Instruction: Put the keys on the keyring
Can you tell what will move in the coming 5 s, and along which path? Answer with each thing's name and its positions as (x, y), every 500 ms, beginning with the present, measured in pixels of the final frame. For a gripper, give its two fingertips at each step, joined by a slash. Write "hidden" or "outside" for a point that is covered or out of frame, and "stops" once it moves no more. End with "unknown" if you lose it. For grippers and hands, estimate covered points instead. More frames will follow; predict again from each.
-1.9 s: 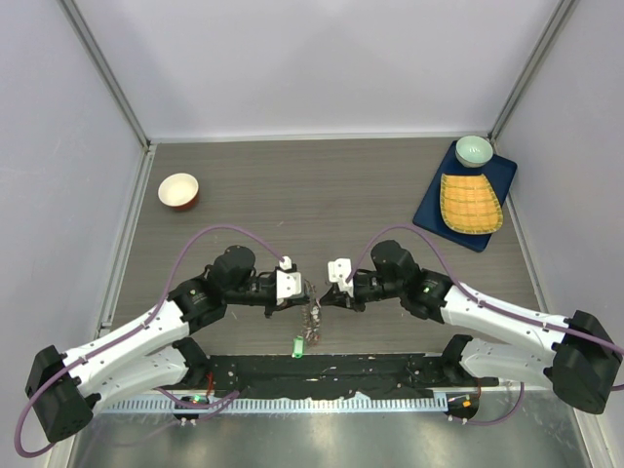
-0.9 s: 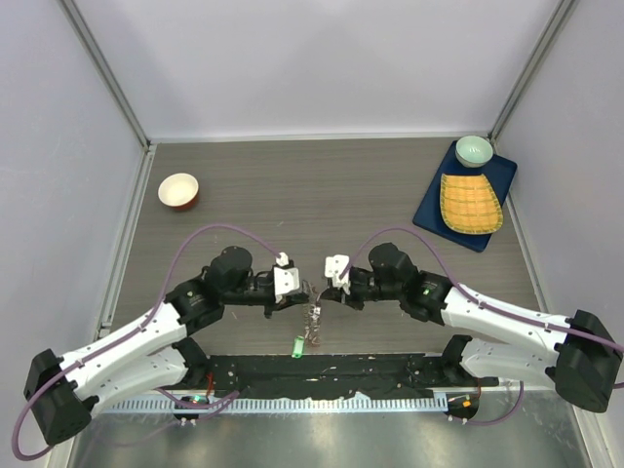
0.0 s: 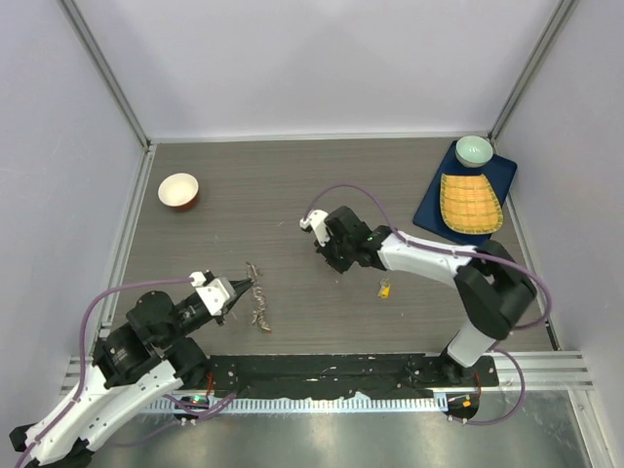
large metal keyring with tagged keys: (257, 296) (261, 298) (263, 300) (261, 301) (261, 301) (263, 301) (263, 301) (273, 302) (294, 296) (298, 301) (300, 304)
key with blue tag: hidden hidden hidden hidden (322, 257) (321, 257) (320, 256) (314, 249) (309, 276) (306, 290) (306, 293)
robot's left gripper: (253, 281)/(253, 282) (253, 284)/(253, 284) (254, 285)/(254, 285) (255, 285)/(255, 285) (256, 285)/(256, 285) (256, 285)/(256, 285) (258, 285)/(258, 285) (270, 287)/(270, 287) (290, 282)/(290, 282) (295, 288)/(295, 288) (297, 291)/(297, 291)
robot's right gripper: (332, 263)/(332, 263) (324, 256)/(325, 255) (318, 257)/(331, 242) (322, 261)/(342, 245) (319, 249)/(330, 241) (319, 252)/(325, 248) (321, 250)/(321, 250) (316, 242)/(316, 242) (315, 264)/(315, 264) (307, 293)/(307, 293) (308, 290)/(308, 289)

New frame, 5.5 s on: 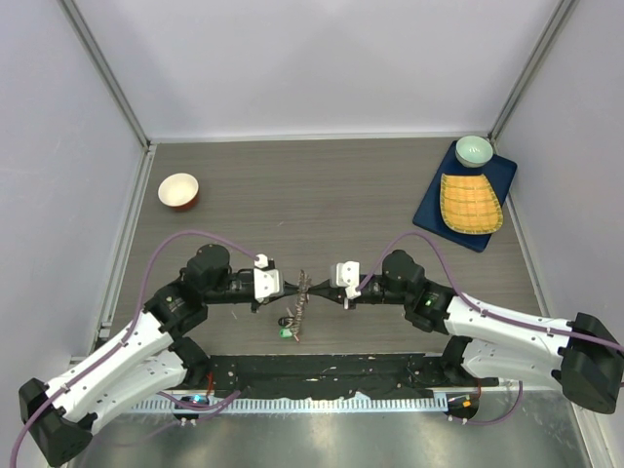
large metal keyring with tagged keys: (300, 304) (302, 305) (302, 305) (302, 306) (302, 307) (301, 307) (304, 310) (313, 319) (331, 324) (331, 324) (320, 317)
key with blue tag: (306, 293) (308, 294) (308, 294) (308, 295) (308, 295) (307, 295) (306, 295) (308, 294) (320, 287) hidden (318, 276)
key with black and white tag: hidden hidden hidden hidden hidden hidden hidden (315, 293) (321, 270) (355, 259) (359, 255)
robot's left gripper: (298, 290)/(298, 290) (299, 292)/(299, 292) (300, 292)/(300, 292) (300, 293)/(300, 293) (301, 293)/(301, 293) (302, 294)/(302, 294) (305, 290)/(305, 290) (302, 275)/(302, 275) (291, 281)/(299, 288) (323, 294)/(339, 308) (303, 295)/(317, 304)
robot's right gripper: (308, 290)/(308, 290) (310, 289)/(310, 289) (310, 290)/(310, 290) (310, 291)/(310, 291) (309, 293)/(309, 293) (309, 293)/(309, 293) (305, 293)/(305, 293) (307, 285)/(308, 285) (324, 260)/(325, 260) (356, 237)/(356, 237) (361, 234)/(362, 234)

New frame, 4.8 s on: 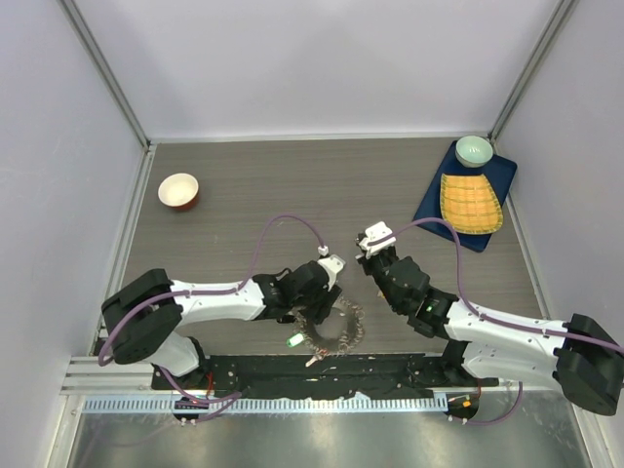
large metal keyring with tagged keys: (331, 324) (306, 306) (293, 294) stops
key with blue tag: hidden (310, 272) (294, 263) stops
key with black and white tag: (359, 256) (356, 253) (351, 260) (352, 278) (350, 275) (341, 261) (337, 259) (336, 261) hidden hidden (348, 258)
robot's left gripper: (314, 300)/(327, 311) (275, 279)/(290, 285) (254, 242)/(281, 249) (208, 239)/(244, 249) (204, 248)/(240, 260) (204, 248)/(240, 261) (206, 249)/(242, 262) (212, 250)/(246, 264) stops
robot's right gripper: (361, 234)/(361, 234) (362, 234)/(362, 234) (353, 249)/(354, 249) (353, 281)/(353, 281) (355, 258)/(355, 257) (347, 246)/(347, 246) (340, 248)/(349, 244) (326, 254)/(333, 248) (320, 278)/(325, 271) (317, 274)/(318, 265) (316, 276)/(315, 269)

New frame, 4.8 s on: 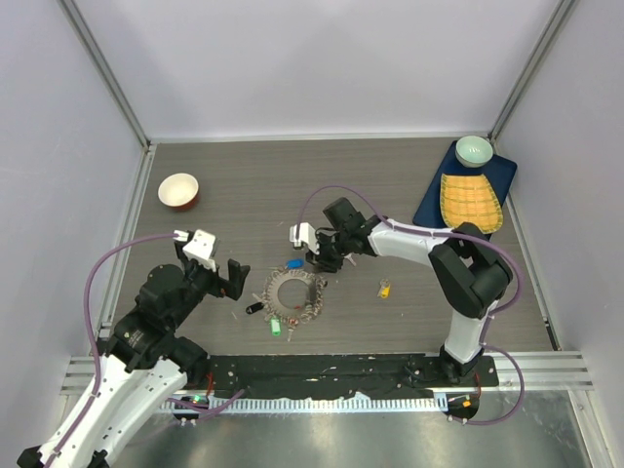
key with blue tag: (294, 263) (293, 264) (293, 264) (293, 263) (286, 273) hidden hidden hidden hidden hidden hidden
robot's left gripper: (216, 251)/(249, 265) (215, 251)/(248, 265) (216, 251)/(249, 265) (216, 251)/(249, 266) (216, 251)/(248, 266) (239, 256)/(263, 286) (276, 268)/(284, 293) (292, 272)/(294, 282) (298, 279)/(298, 282) stops
robot's right gripper: (315, 272)/(314, 265) (316, 279)/(315, 272) (314, 280)/(313, 274) (312, 278)/(312, 277) (302, 271)/(302, 271) (298, 272)/(298, 272) (300, 275)/(300, 275) stops

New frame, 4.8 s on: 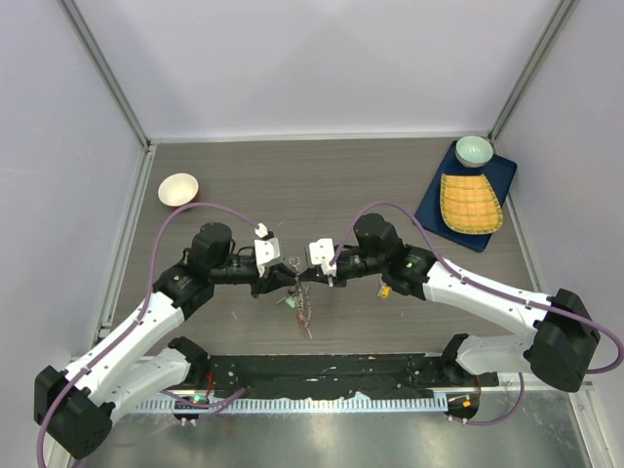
large metal keyring with tagged keys: (300, 292) (297, 292) (288, 294) (285, 291) stops
robot's left gripper: (295, 276)/(296, 281) (292, 281)/(292, 281) (283, 281)/(283, 281) (280, 280)/(280, 280) (280, 276)/(280, 276) (279, 276)/(279, 276) (279, 275)/(279, 276) (279, 275)/(279, 275) (270, 267)/(280, 276) (265, 264)/(279, 276) (274, 270)/(280, 275)
robot's right gripper: (299, 278)/(299, 278) (297, 278)/(296, 267) (312, 253)/(333, 228) (332, 256)/(360, 241) (318, 262)/(338, 242) (288, 277)/(296, 264) (283, 271)/(289, 261) (278, 271)/(284, 262) (280, 268)/(280, 268) stops

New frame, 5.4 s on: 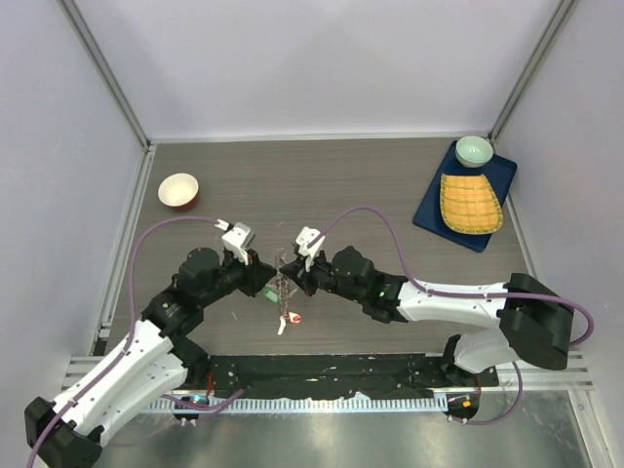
large metal keyring with tagged keys: (283, 283) (282, 279) (288, 283) (295, 287) (301, 291) stops
robot's left gripper: (271, 266)/(274, 268) (268, 262)/(275, 264) (255, 255)/(274, 265) (279, 271)/(293, 291) (294, 276)/(302, 294) (297, 282)/(301, 298) (300, 281)/(303, 292) (300, 282)/(302, 288) (300, 284)/(302, 289) (303, 284)/(305, 288) (300, 285)/(300, 285)
robot's right gripper: (282, 269)/(282, 269) (280, 269)/(280, 268) (285, 268)/(285, 267) (303, 266)/(304, 266) (304, 277)/(304, 277) (307, 281)/(307, 280) (307, 283)/(307, 283) (307, 282)/(307, 282) (307, 281)/(307, 280) (307, 281)/(307, 280) (305, 284)/(307, 274)

